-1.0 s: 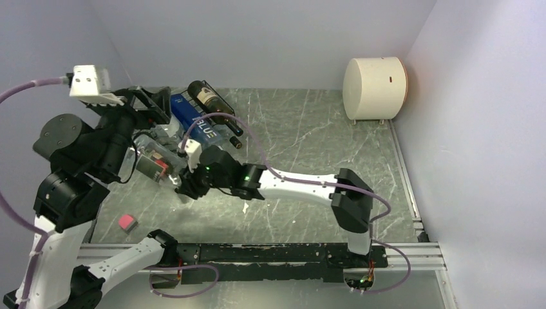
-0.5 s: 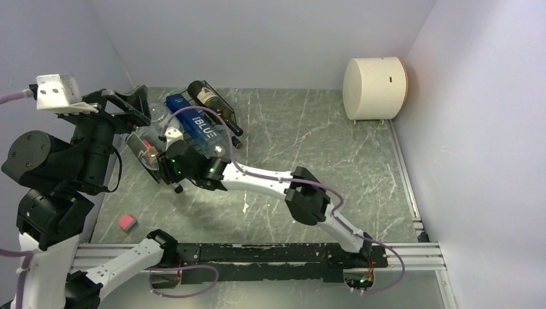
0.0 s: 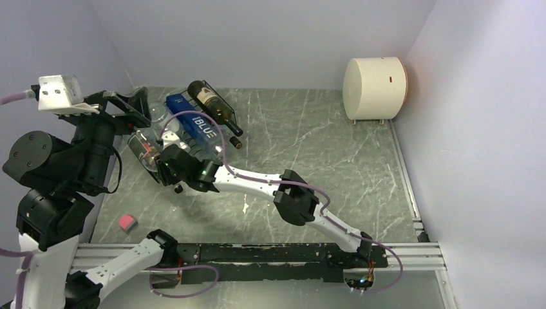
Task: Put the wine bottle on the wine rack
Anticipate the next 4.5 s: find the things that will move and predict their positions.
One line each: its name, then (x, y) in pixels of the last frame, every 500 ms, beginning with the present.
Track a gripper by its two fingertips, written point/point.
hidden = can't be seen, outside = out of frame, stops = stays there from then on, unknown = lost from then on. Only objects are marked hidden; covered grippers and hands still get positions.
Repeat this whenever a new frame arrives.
robot's left gripper: (108, 90)/(145, 86) (109, 91)/(146, 87) (110, 91)/(147, 87) (112, 93)/(149, 90) (116, 97)/(153, 94) (117, 97)/(153, 94) (118, 99)/(154, 96) (113, 107)/(149, 104) (98, 128)/(134, 124) (86, 134)/(122, 131)
robot's right gripper: (159, 175)/(167, 171) (144, 163)/(160, 155) (140, 159)/(160, 149) (157, 162)/(168, 155) (162, 174)/(166, 171) (160, 172)/(164, 169) (172, 175)/(181, 170) (235, 167)/(251, 163) (294, 143)/(321, 142) (320, 127)/(352, 129)

